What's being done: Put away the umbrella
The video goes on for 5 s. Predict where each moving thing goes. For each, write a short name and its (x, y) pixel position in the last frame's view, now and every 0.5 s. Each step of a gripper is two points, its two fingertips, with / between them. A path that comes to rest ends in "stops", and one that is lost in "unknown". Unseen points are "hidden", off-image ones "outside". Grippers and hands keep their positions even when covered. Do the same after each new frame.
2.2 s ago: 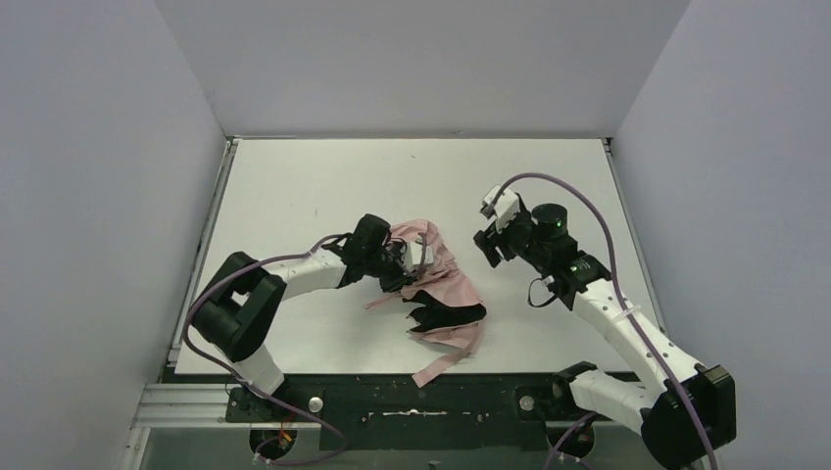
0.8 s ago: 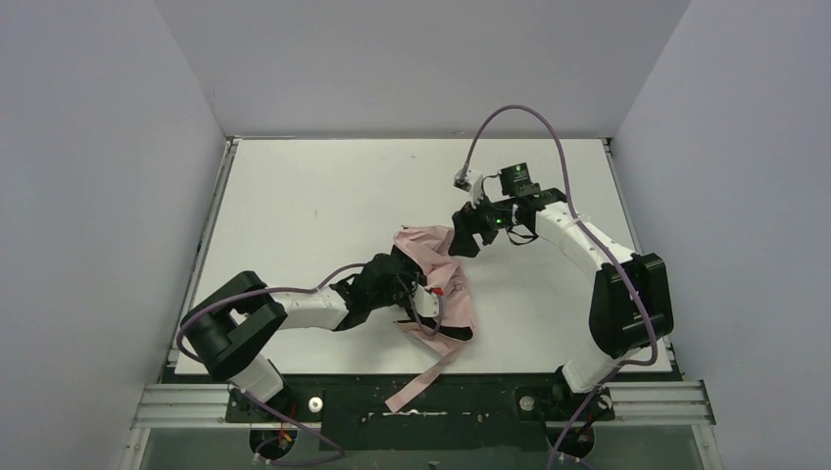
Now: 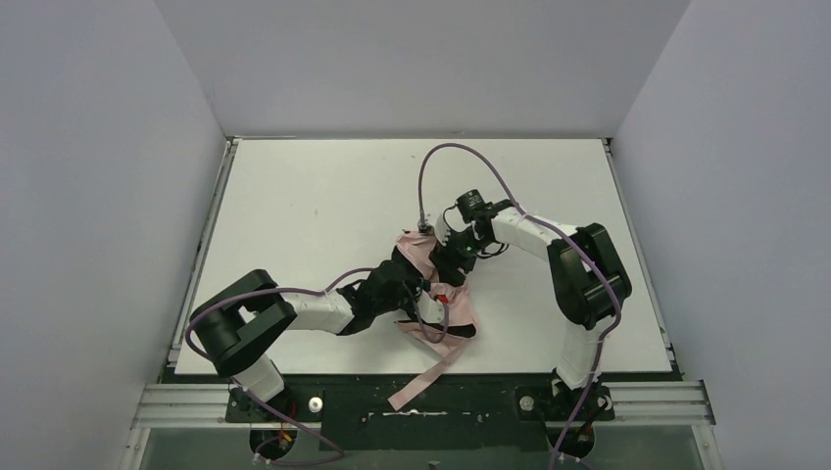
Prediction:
robot's left gripper: (419, 275)/(419, 280) (411, 255)/(416, 283) (382, 254)/(398, 284) (382, 258)/(395, 290) (400, 256)/(411, 289) (412, 255)/(421, 286) (418, 265)/(421, 274) (422, 266)/(424, 275) stops
robot's right gripper: (442, 288)/(448, 271) (443, 280)/(446, 273) (446, 265)/(449, 256) (450, 266)/(452, 257) (449, 269)/(451, 260) (447, 275)/(448, 266) (450, 277)/(451, 267) (452, 278)/(457, 254) (462, 268)/(469, 243) (449, 268)/(454, 245) (442, 265)/(446, 240)

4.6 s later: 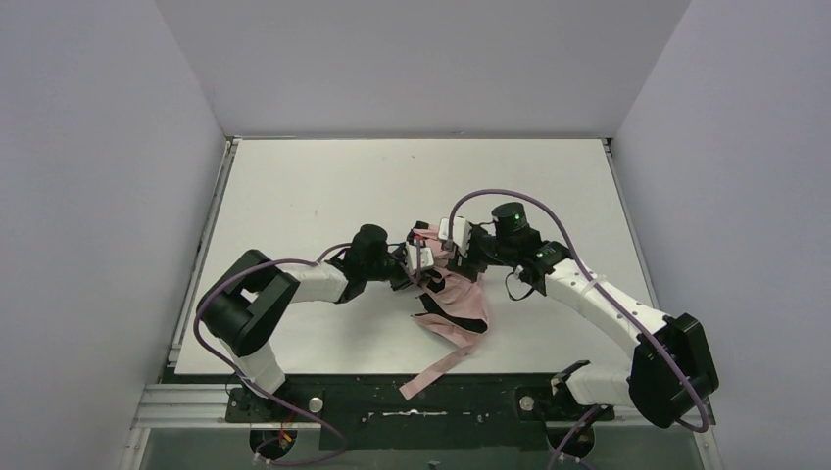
robot's right gripper: (445, 265)/(450, 241) (441, 263)/(444, 239) (443, 259)/(444, 252) (466, 256)/(467, 251) (468, 302)/(468, 296) (473, 316)/(473, 299) (475, 255)/(493, 227) (464, 270)/(476, 238) (458, 291)/(465, 260) (457, 296)/(462, 274) (456, 289)/(459, 276)

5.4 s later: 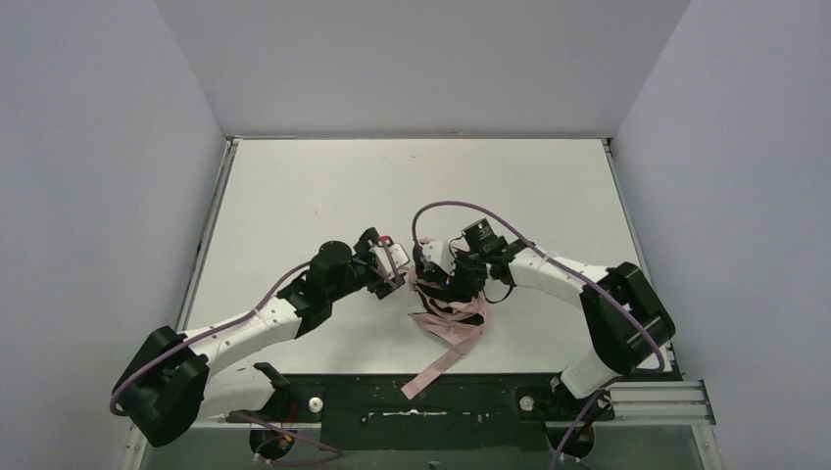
robot's left gripper: (390, 243)/(406, 272) (402, 268)/(415, 302) (405, 255)/(421, 285) (411, 258)/(424, 289) (420, 272)/(427, 293) (422, 273)/(427, 293) (423, 280)/(426, 293) (424, 280)/(427, 293) (423, 279)/(426, 293) stops
robot's right gripper: (457, 288)/(460, 272) (456, 283)/(458, 267) (455, 284)/(457, 267) (452, 290)/(452, 273) (450, 292)/(451, 275) (450, 291)/(452, 275) (455, 287)/(462, 253) (438, 263)/(455, 243) (434, 258)/(443, 249) (457, 256)/(459, 254) (475, 285)/(477, 282)

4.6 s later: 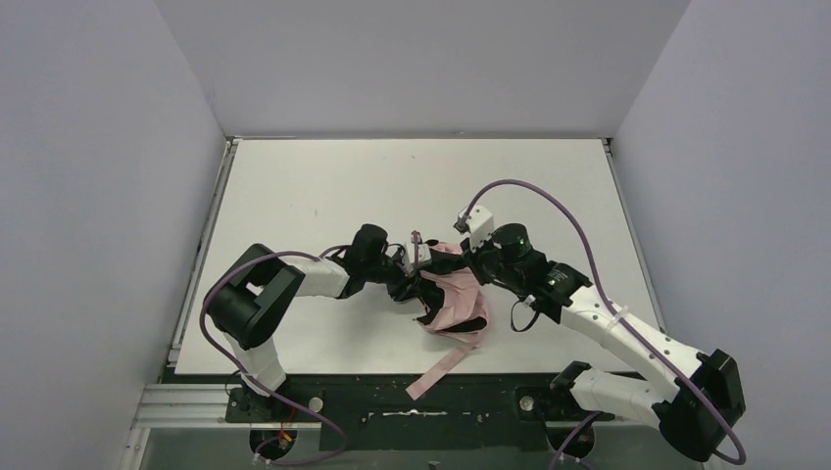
robot's right gripper: (465, 258)/(467, 256) (472, 293)/(475, 290) (456, 307)/(466, 298) (455, 238)/(476, 235) (442, 267)/(458, 268) (432, 269)/(449, 269) (429, 281)/(440, 281) (437, 284)/(440, 283) (450, 266)/(453, 265) (479, 260)/(482, 259) (442, 299)/(459, 282)

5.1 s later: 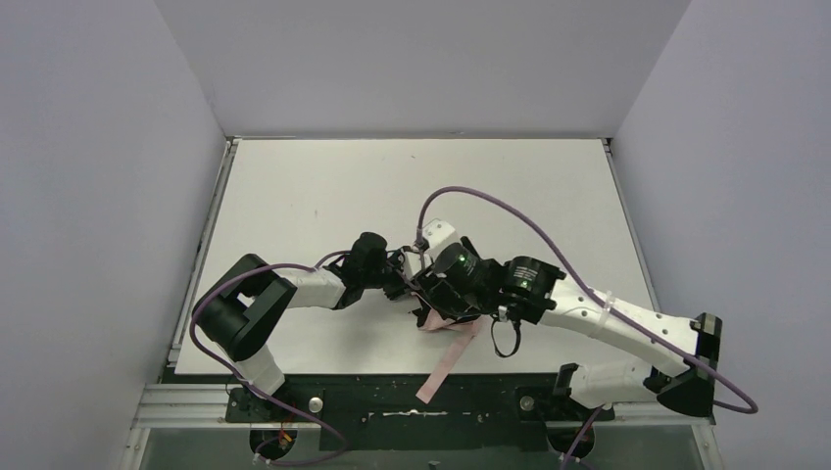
robot's left gripper: (413, 269)/(417, 284) (413, 269)/(417, 284) (413, 270)/(417, 284) (412, 268)/(417, 283) (412, 268)/(417, 282) (411, 270)/(415, 285) (416, 276)/(417, 292) (416, 272)/(416, 285) (417, 272)/(418, 283) (411, 260)/(417, 286) (382, 241)/(407, 275)
robot's right gripper: (437, 296)/(461, 275) (444, 287)/(477, 273) (463, 287)/(470, 284) (456, 299)/(461, 296) (444, 346)/(458, 328) (450, 295)/(479, 266) (457, 270)/(481, 244) (449, 290)/(457, 255) (450, 297)/(452, 265) (448, 287)/(449, 271) (447, 281)/(448, 267)

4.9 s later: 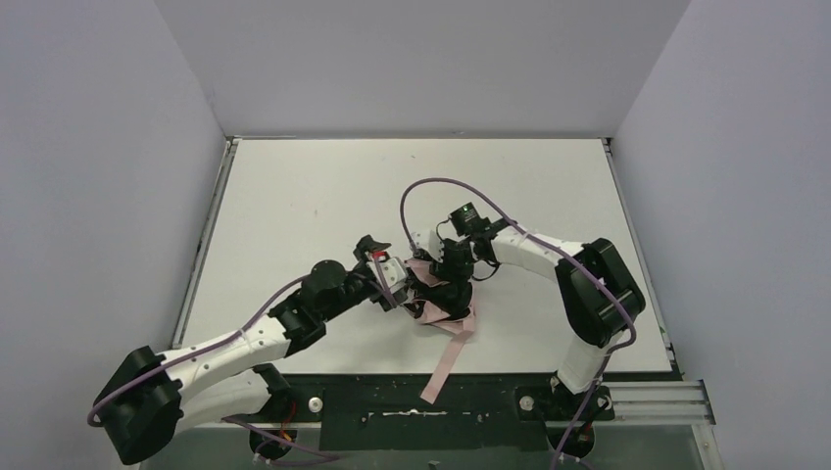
robot's left gripper: (391, 244)/(412, 279) (367, 239)/(395, 265) (395, 238)/(411, 267) (409, 256)/(419, 283) (415, 268)/(421, 291) (416, 276)/(418, 286) (417, 277)/(419, 286) stops
robot's right gripper: (447, 281)/(448, 267) (443, 274)/(443, 259) (445, 273)/(445, 259) (445, 274)/(445, 260) (445, 276)/(445, 262) (445, 283)/(447, 261) (452, 280)/(471, 247) (465, 245)/(488, 239) (458, 252)/(477, 258) (448, 262)/(462, 268) (456, 253)/(460, 254)

